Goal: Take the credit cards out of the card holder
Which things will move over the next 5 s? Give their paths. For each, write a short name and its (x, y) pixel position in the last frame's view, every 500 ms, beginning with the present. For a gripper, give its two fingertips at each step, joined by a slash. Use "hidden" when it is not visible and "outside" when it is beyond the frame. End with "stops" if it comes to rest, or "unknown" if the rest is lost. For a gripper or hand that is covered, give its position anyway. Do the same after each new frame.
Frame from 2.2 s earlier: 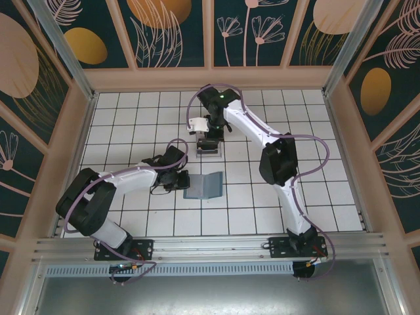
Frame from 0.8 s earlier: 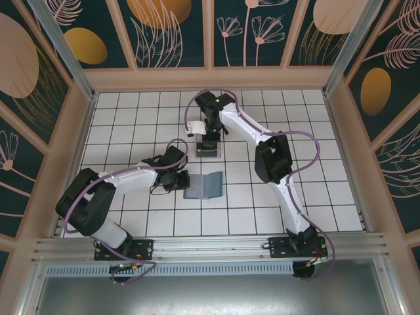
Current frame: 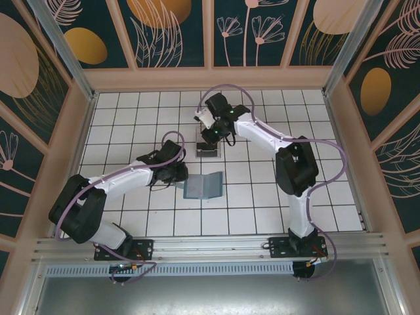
robot's left gripper: (181, 175)/(185, 174) (171, 165)/(174, 164) (163, 161)/(166, 160) (159, 160)/(162, 159) (160, 160)/(163, 159) (161, 160)/(163, 159) (162, 160)/(165, 159) (163, 161)/(166, 160) (165, 158)/(168, 157) (173, 161)/(176, 160) (187, 168)/(189, 167)
robot's right gripper: (207, 138)/(208, 138) (202, 156)/(205, 156) (187, 178)/(193, 178) (183, 182)/(190, 183) (184, 185)/(191, 185) (190, 186)/(198, 185) (195, 185)/(204, 183) (202, 182)/(213, 179) (209, 181)/(220, 178) (222, 186)/(234, 183) (224, 179)/(236, 177)

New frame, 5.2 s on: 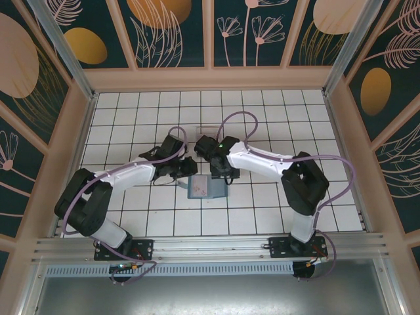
robot's left gripper: (193, 170)/(196, 170) (193, 182)/(195, 181) stops
robot's right gripper: (221, 174)/(233, 173) (209, 179)/(215, 180) (200, 178)/(205, 180) (201, 182)/(206, 183) (203, 182)/(209, 183) (203, 181)/(209, 183) (204, 180)/(210, 181) (207, 185)/(211, 186) stops

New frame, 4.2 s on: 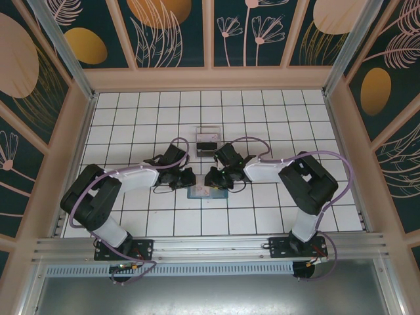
pink patterned credit card: (203, 186) (205, 185) (207, 185) (210, 182) (215, 177) (218, 156) (211, 141) (207, 136) stops
robot's left gripper: (192, 183)/(194, 183) (192, 183)/(194, 182) (192, 183)/(194, 182) (191, 183)/(193, 182) (190, 183)/(193, 182) (187, 182)/(191, 181) (185, 181)/(189, 180) stops
robot's right gripper: (206, 185)/(210, 186) (207, 185)/(207, 185) (211, 184)/(211, 184) (217, 182)/(217, 182) (219, 175)/(219, 175) (221, 156)/(222, 156) (218, 144)/(218, 144) (213, 135)/(213, 135) (210, 135)/(210, 135) (211, 141)/(211, 140) (211, 142)/(212, 137)

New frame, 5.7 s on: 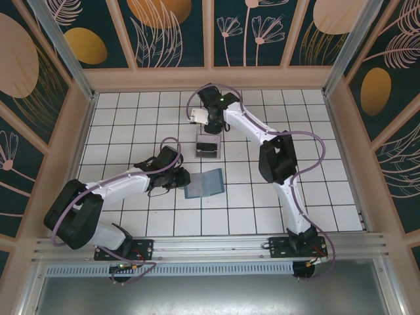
robot's left gripper: (183, 181)/(188, 180) (183, 178)/(188, 177) (184, 179)/(188, 178) (186, 184)/(190, 183) (183, 178)/(187, 178) (172, 177)/(177, 176) (169, 175)/(174, 174) stops
robot's right gripper: (211, 129)/(212, 123) (214, 125)/(216, 121) (220, 135)/(223, 134) (203, 161)/(206, 161) (201, 170)/(205, 170) (188, 178)/(193, 179) (186, 183)/(191, 183) (188, 183)/(195, 183) (190, 183)/(199, 182) (181, 184)/(190, 183) (183, 184)/(192, 185)

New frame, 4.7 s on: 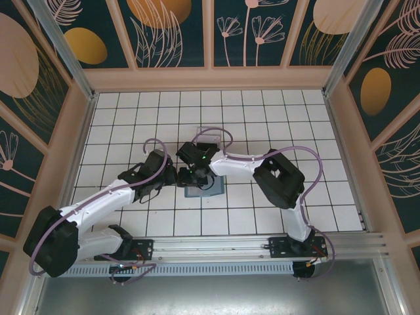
robot's left gripper: (168, 174)/(173, 173) (168, 174)/(173, 173) (168, 175)/(173, 173) (169, 175)/(174, 174) (169, 176)/(174, 175) (173, 175)/(178, 174) (179, 175)/(184, 174) (189, 176)/(191, 176) (193, 179)/(195, 179) (206, 181)/(208, 181) (216, 184)/(216, 184)
robot's right gripper: (182, 184)/(190, 185) (186, 184)/(194, 184) (193, 184)/(202, 183) (197, 183)/(208, 180) (205, 183)/(217, 179) (215, 185)/(227, 182) (214, 181)/(227, 180) (208, 176)/(217, 177) (218, 179)/(225, 180) (225, 184)/(230, 184) (229, 186)/(230, 186)

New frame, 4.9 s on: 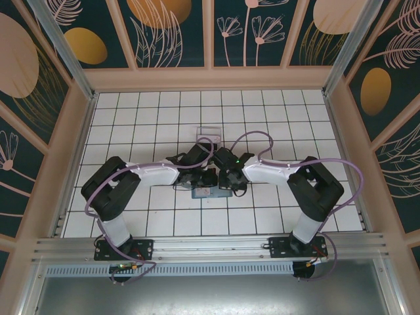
robot's left gripper: (216, 183)/(216, 183) (220, 183)/(220, 183) (221, 182)/(221, 182) (214, 177)/(215, 177) (200, 180)/(201, 180) (198, 185)/(199, 184) stops
robot's right gripper: (228, 186)/(230, 186) (230, 185)/(233, 186) (229, 179)/(234, 180) (223, 177)/(225, 178) (213, 179)/(215, 179) (209, 180)/(212, 181) (210, 180)/(214, 181) (212, 179)/(216, 180) stops

